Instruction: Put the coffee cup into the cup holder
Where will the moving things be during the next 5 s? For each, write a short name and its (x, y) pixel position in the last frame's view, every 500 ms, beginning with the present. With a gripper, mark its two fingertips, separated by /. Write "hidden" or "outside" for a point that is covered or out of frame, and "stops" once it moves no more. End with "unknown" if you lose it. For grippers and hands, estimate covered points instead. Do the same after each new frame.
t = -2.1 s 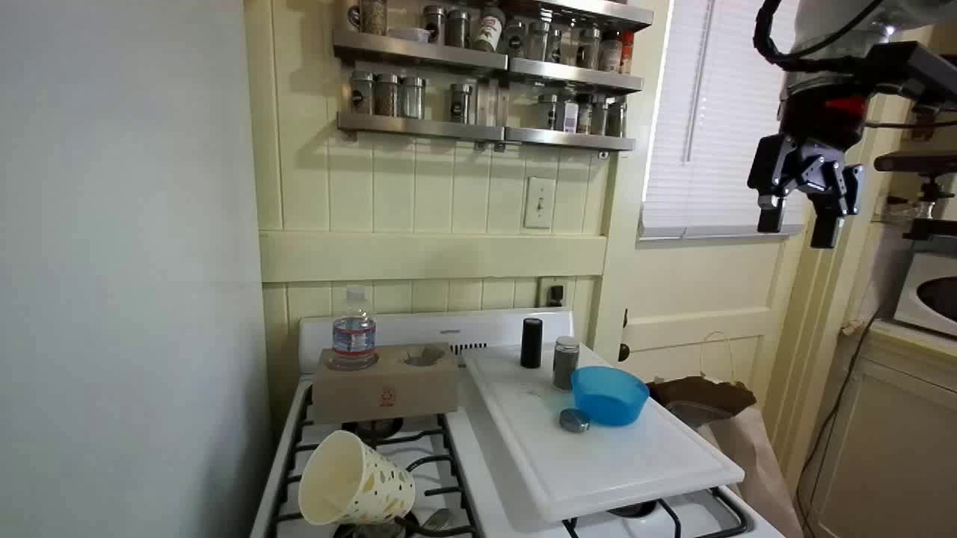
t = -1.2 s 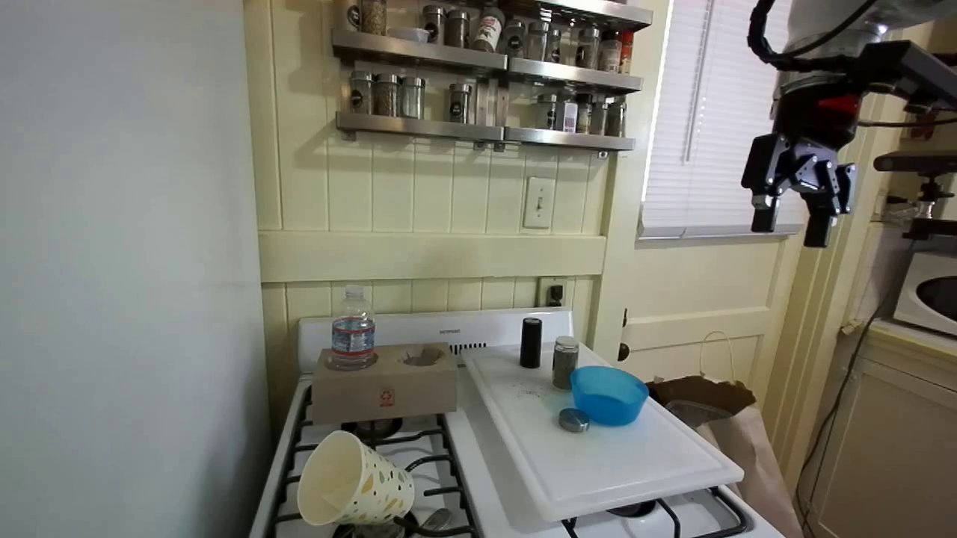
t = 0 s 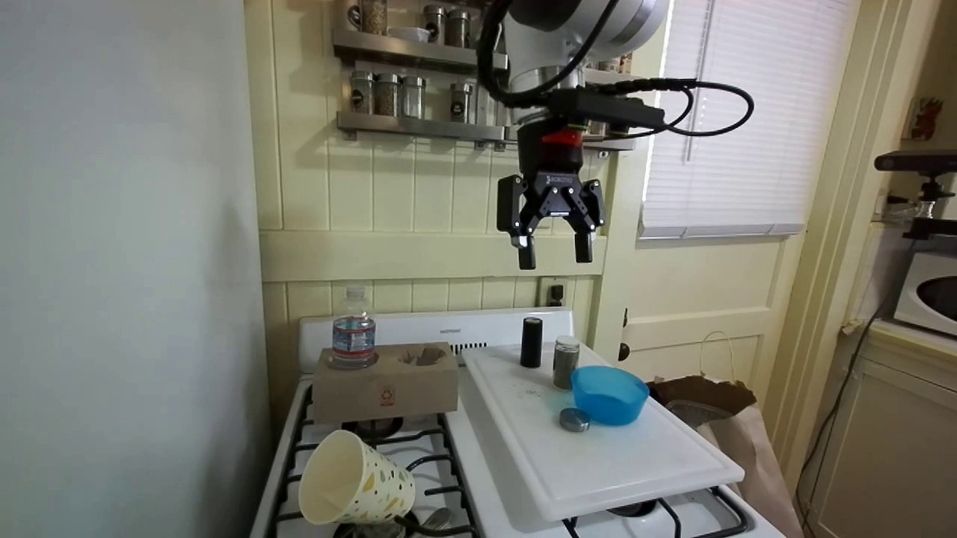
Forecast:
gripper: (584, 264)/(533, 271) (584, 262)/(533, 269) (553, 263)/(503, 285) (489, 287)/(430, 331) (492, 285)/(434, 327) (489, 291)/(430, 333) (448, 336)/(388, 384) (435, 354)/(379, 410) (405, 343)/(354, 398) (373, 371)/(316, 423) (373, 395)/(315, 443)

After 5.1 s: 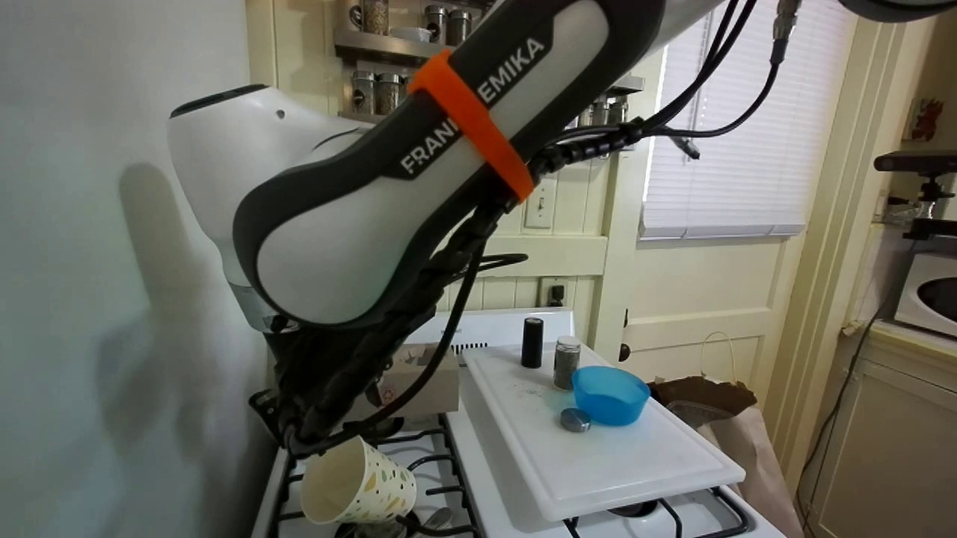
patterned paper coffee cup: (357, 480) (357, 480) (358, 465) (400, 414) (446, 341) (434, 313) (430, 264) (435, 260) (444, 285) (445, 294) (441, 294)
gripper: (372, 399)/(319, 445) (371, 431)/(354, 447) (375, 420)/(373, 422) (432, 374)/(430, 375) (478, 322)/(476, 323) (467, 293)/(465, 294) (463, 237)/(461, 236) (462, 246)/(460, 245) (477, 283)/(476, 282) (475, 285)/(474, 285) (469, 284)/(468, 283)

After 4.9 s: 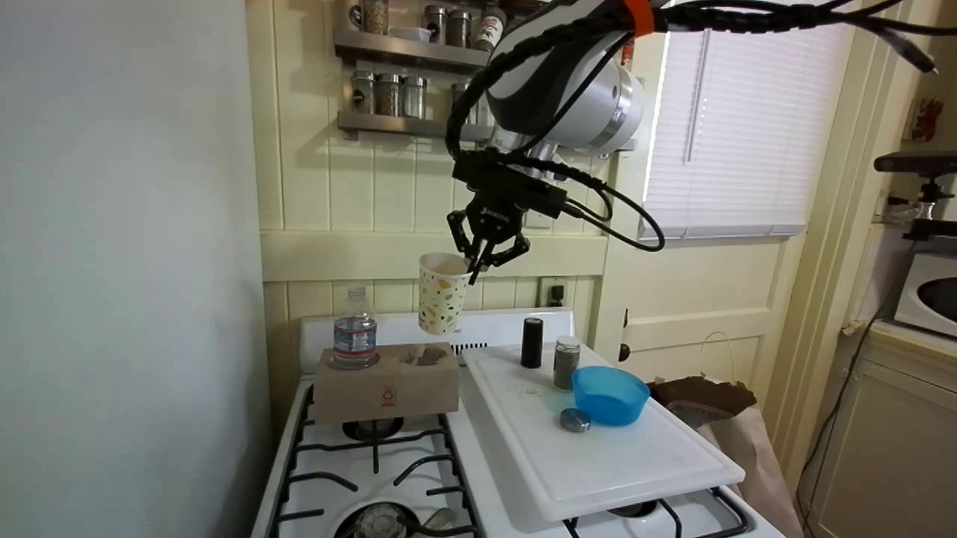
patterned paper coffee cup: (443, 291) (437, 300) (425, 310) (420, 317) (417, 325) (416, 327) (421, 329) (426, 338) (431, 353) stops
gripper: (471, 283)/(470, 283) (464, 291)/(463, 290) (451, 301)/(450, 300) (445, 312)/(443, 312) (442, 320)/(441, 319) (444, 315)/(442, 315) (447, 318)/(446, 318) (457, 333)/(455, 333) (460, 347)/(451, 345) (463, 315)/(425, 305) (483, 263)/(424, 257)

